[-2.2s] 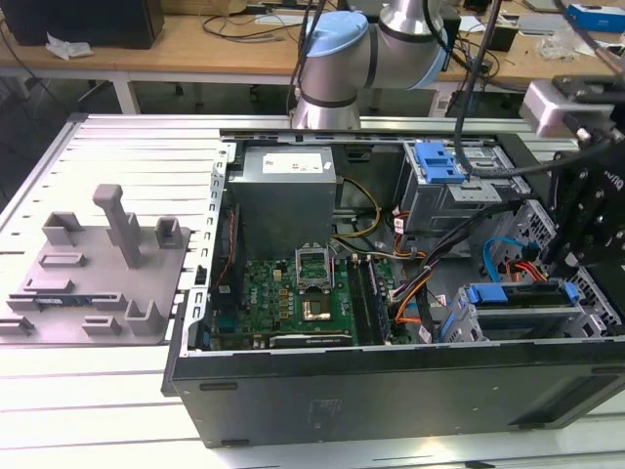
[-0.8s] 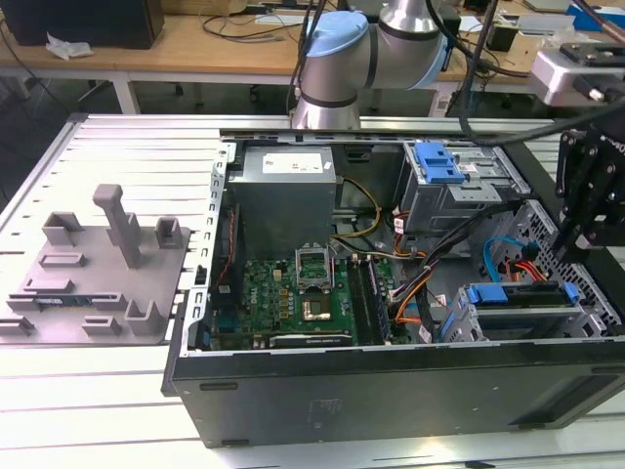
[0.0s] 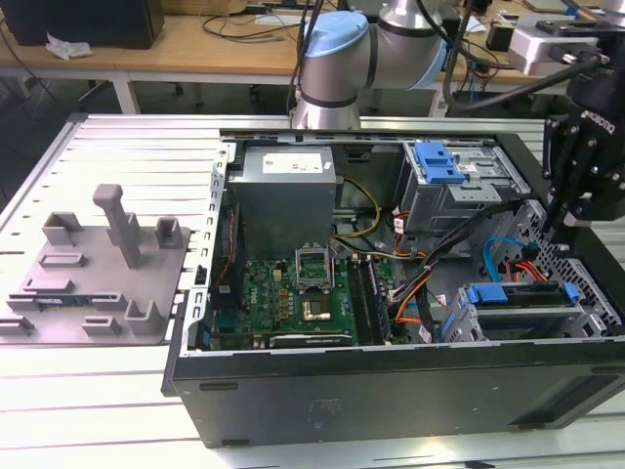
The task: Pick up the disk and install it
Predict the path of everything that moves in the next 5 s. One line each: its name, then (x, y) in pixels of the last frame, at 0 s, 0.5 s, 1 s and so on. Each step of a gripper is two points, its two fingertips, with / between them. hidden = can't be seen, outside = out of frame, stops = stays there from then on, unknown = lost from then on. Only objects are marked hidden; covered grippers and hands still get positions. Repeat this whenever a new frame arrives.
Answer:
gripper: (553, 230)/(560, 239) (539, 231)/(546, 240) (534, 237)/(540, 247) (532, 242)/(538, 252) (531, 246)/(537, 256) (531, 252)/(534, 256) (531, 254)/(533, 258) (531, 254)/(534, 259) (533, 257)/(536, 262) (535, 261)/(538, 266) (533, 267)/(536, 272)

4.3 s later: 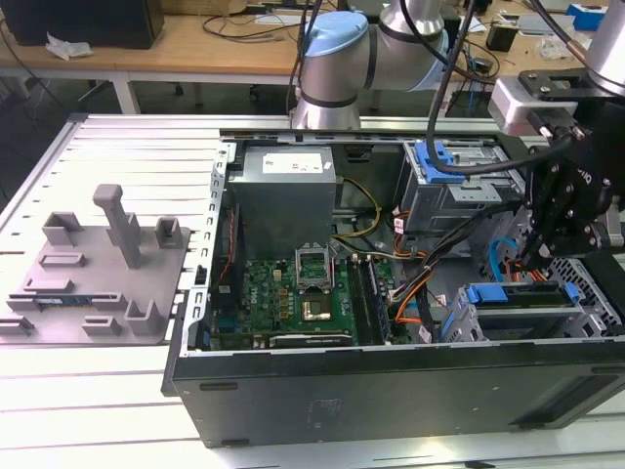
gripper: (534, 259)/(537, 264) (535, 266)/(538, 271) (531, 266)/(534, 271) (532, 268)/(535, 273) (532, 268)/(535, 273) (534, 270)/(536, 275) (535, 271)/(537, 277) (536, 272)/(538, 278) stops

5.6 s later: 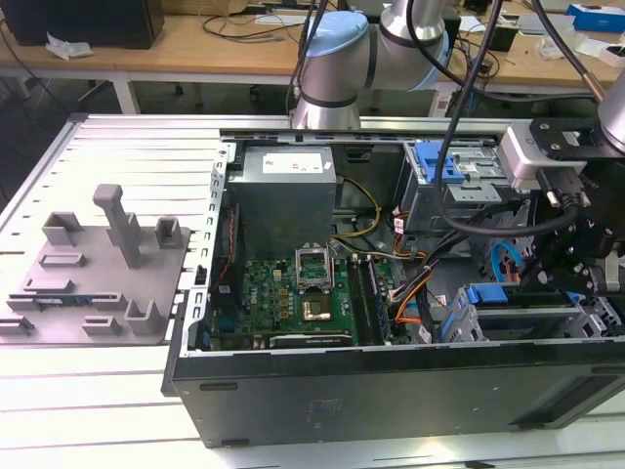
gripper: (533, 278)/(534, 284) (532, 279)/(534, 284) (533, 277)/(536, 282) (534, 276)/(536, 281) (534, 276)/(536, 281) (533, 277)/(535, 283) (531, 280)/(533, 285) (530, 281)/(532, 286) (530, 280)/(532, 286) (534, 269)/(539, 281) (547, 249)/(553, 261)

